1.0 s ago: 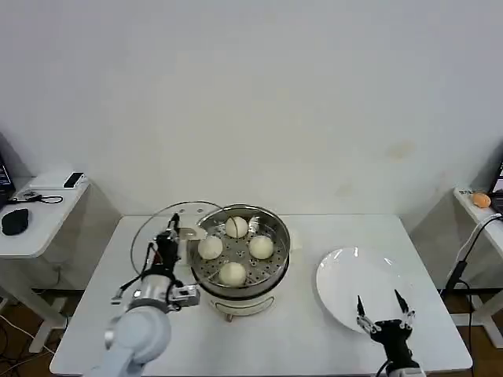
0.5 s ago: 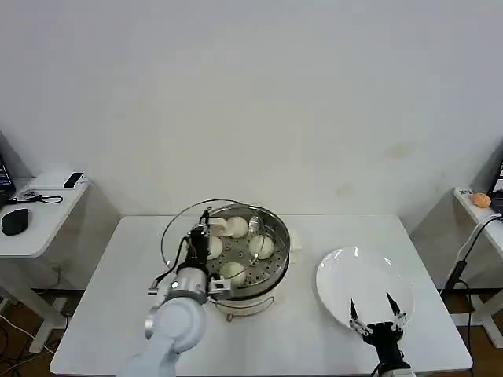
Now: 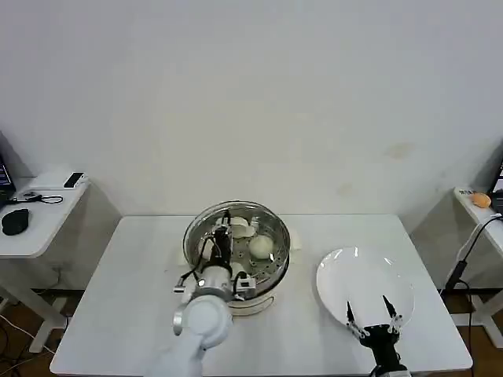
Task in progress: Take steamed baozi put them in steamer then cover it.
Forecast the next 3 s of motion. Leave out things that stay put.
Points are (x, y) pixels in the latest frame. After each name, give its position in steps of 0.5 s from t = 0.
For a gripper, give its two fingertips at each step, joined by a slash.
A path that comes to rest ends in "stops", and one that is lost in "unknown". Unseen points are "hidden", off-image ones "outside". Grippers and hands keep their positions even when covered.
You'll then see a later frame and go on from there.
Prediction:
robot's left gripper: (232, 215)/(232, 215) (238, 218)/(238, 218) (239, 209)/(242, 229) (233, 209)/(237, 230) (214, 219)/(224, 240) (135, 238)/(168, 249) (102, 291)/(138, 289)
robot's right gripper: (351, 298)/(381, 293) (348, 299)/(378, 294) (345, 300)/(374, 294) (341, 302)/(370, 296) (340, 306)/(369, 299) (341, 306)/(370, 299) (333, 315)/(361, 306)

